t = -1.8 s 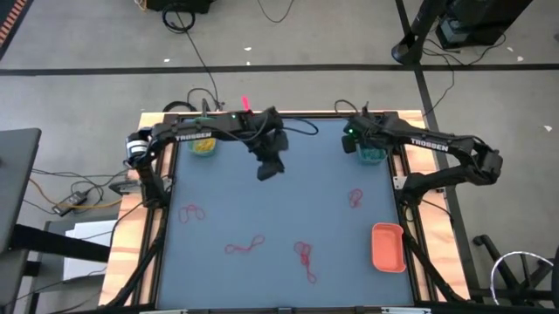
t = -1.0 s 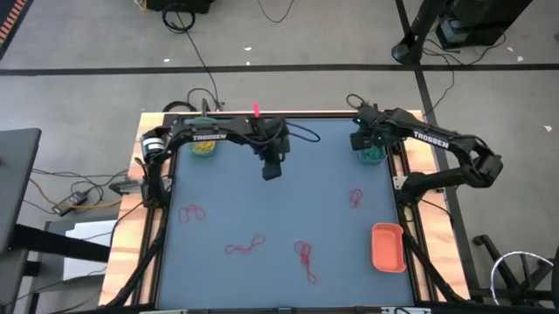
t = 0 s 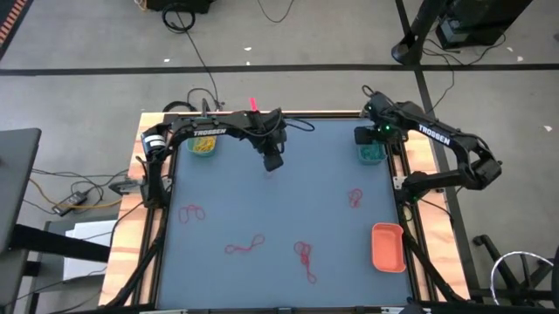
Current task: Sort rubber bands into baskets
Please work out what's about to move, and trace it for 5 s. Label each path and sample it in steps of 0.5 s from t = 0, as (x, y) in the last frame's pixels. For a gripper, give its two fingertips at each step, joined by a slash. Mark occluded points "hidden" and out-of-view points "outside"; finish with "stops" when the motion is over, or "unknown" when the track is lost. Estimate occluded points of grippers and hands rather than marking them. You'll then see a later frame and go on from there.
red rubber band: (269, 173) (269, 173) (269, 173) (282, 170) (296, 167) (309, 165) (311, 170) (312, 173) (323, 176) (366, 203) (384, 222)
robot's left gripper: (274, 152)/(277, 158) (273, 149)/(276, 156) (271, 151)/(275, 157) (270, 158)/(274, 163) (272, 162)/(273, 163) (303, 162)/(303, 162) (312, 168)/(312, 168) (313, 173)/(313, 173) (312, 171)/(313, 174) (324, 166)/(324, 171) (333, 163)/(334, 167)
robot's right gripper: (366, 143)/(378, 143) (372, 142)/(385, 141) (363, 142)/(374, 143) (359, 142)/(370, 142) (356, 145)/(367, 144) (333, 164)/(339, 159) (314, 171)/(316, 165) (315, 171)/(315, 170) (328, 182)/(328, 181) (372, 211)/(372, 210) (405, 228)/(405, 228)

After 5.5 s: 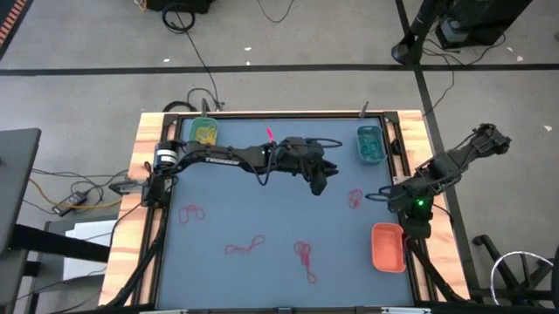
red rubber band: (393, 237) (392, 243) (387, 253) stops
red rubber band: (355, 198) (355, 198) (355, 198) (355, 198) (355, 198) (353, 199) (353, 200) (352, 201) (352, 202) (352, 205) (359, 226)
robot's left gripper: (337, 166)/(338, 171) (341, 167)/(343, 171) (344, 168)/(347, 172) (349, 186)/(351, 190) (352, 192)/(355, 202) (349, 194)/(351, 205) (349, 203)/(349, 204) (359, 204)/(359, 204) (352, 202)/(352, 202) (349, 205)/(349, 206) (333, 207)/(334, 214)
robot's right gripper: (415, 241)/(415, 241) (414, 247)/(414, 241) (405, 251)/(406, 242) (399, 247)/(402, 239) (398, 247)/(402, 238) (399, 248)/(404, 240) (401, 249)/(406, 241) (376, 229)/(379, 219) (356, 219)/(357, 208) (351, 214)/(352, 210) (367, 230)/(367, 229)

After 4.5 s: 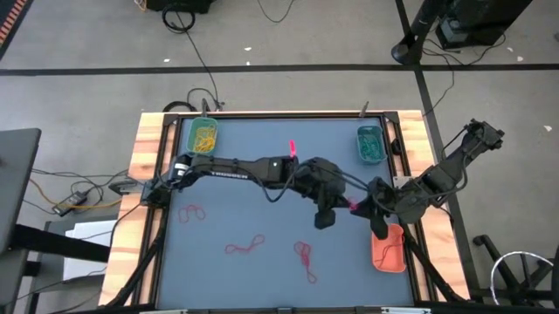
red rubber band: (352, 205) (359, 226) hidden (380, 263) (380, 261) (382, 259) stops
robot's left gripper: (349, 205)/(349, 206) (333, 207)/(334, 214) (322, 212)/(322, 220) (313, 213)/(314, 221) (305, 211)/(305, 219) (293, 206)/(292, 214) (265, 232)/(264, 240) (234, 220)/(236, 226) (196, 212)/(199, 217) (200, 215)/(200, 215) (211, 207)/(211, 207)
robot's right gripper: (351, 214)/(352, 210) (367, 230)/(367, 229) (398, 259)/(398, 259) (398, 262)/(399, 261) (394, 257)/(400, 249) (386, 254)/(391, 244) (365, 251)/(368, 242) (354, 241)/(358, 231) (345, 233)/(349, 225) (337, 226)/(341, 220) (334, 221)/(339, 215)

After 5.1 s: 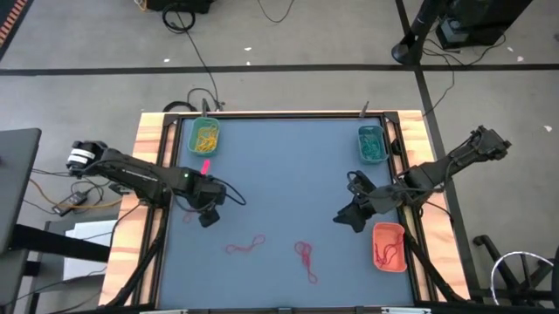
red rubber band: (191, 213) (216, 212) (240, 212) (263, 209) (279, 201) (291, 200) (298, 203) (323, 219) hidden hidden hidden
robot's left gripper: (208, 206)/(208, 206) (194, 205)/(198, 212) (213, 209)/(213, 209) (262, 202)/(262, 202) (278, 195)/(278, 195) (290, 193)/(290, 193) (294, 192)/(294, 192) (282, 204)/(282, 208) (273, 210)/(273, 214) (262, 211)/(263, 215) (260, 217)/(262, 222)
robot's right gripper: (333, 221)/(338, 214) (334, 223)/(339, 217) (331, 220)/(336, 214) (306, 233)/(309, 225) (293, 215)/(295, 208) (291, 214)/(291, 207) (291, 208)/(291, 207) (312, 220)/(312, 220) (375, 253)/(375, 253) (389, 249)/(391, 247) (397, 244)/(401, 238)

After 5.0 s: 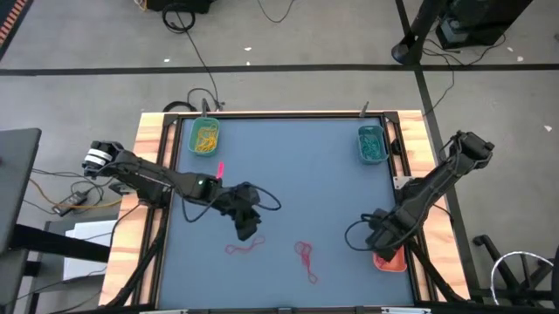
red rubber band: (245, 245) (245, 245) hidden hidden hidden (300, 256) (305, 257) (307, 259) (309, 262) (321, 264) (344, 259)
robot's left gripper: (260, 217)/(262, 222) (255, 224)/(256, 228) (246, 248)/(248, 252) (247, 249)/(247, 250) (279, 260)/(279, 260) (302, 265)/(302, 265) (308, 263)/(308, 263) (310, 258)/(310, 258) (311, 255)/(311, 255) (314, 269)/(313, 271) (307, 263)/(307, 264)
robot's right gripper: (397, 244)/(401, 238) (369, 253)/(377, 245) (358, 262)/(364, 252) (358, 264)/(364, 255) (344, 271)/(346, 261) (329, 272)/(328, 262) (315, 258)/(315, 251) (308, 256)/(307, 251) (304, 259)/(304, 257) (311, 265)/(311, 264) (363, 256)/(363, 256)

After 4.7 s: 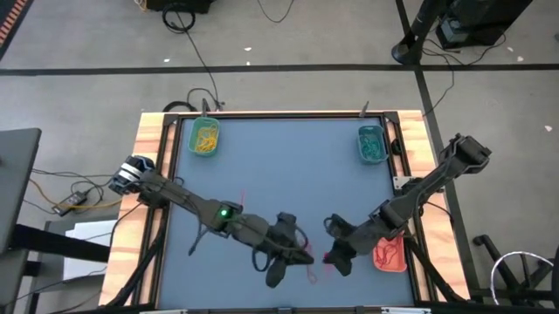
red rubber band: (328, 264) (354, 255) (376, 248) hidden hidden (376, 245) (377, 245) (383, 249) hidden (384, 249) hidden
red rubber band: (306, 260) (306, 260) (306, 260) (306, 260) (306, 260) (306, 260) (311, 251) (329, 230) stops
robot's left gripper: (313, 264)/(313, 265) (310, 259)/(310, 260) (318, 260)/(318, 263) (311, 235)/(313, 242) (306, 239)/(306, 246) (299, 239)/(299, 244) (306, 232)/(306, 232) (329, 221)/(329, 221) (330, 213)/(330, 213) (330, 212)/(330, 214) (324, 203)/(325, 208)
robot's right gripper: (322, 263)/(322, 263) (385, 251)/(385, 251) (388, 254)/(391, 248) (374, 257)/(381, 247) (366, 261)/(373, 251) (367, 259)/(375, 250) (368, 257)/(375, 248) (346, 241)/(351, 230) (318, 223)/(323, 211) (319, 213)/(319, 213) (363, 236)/(363, 236)

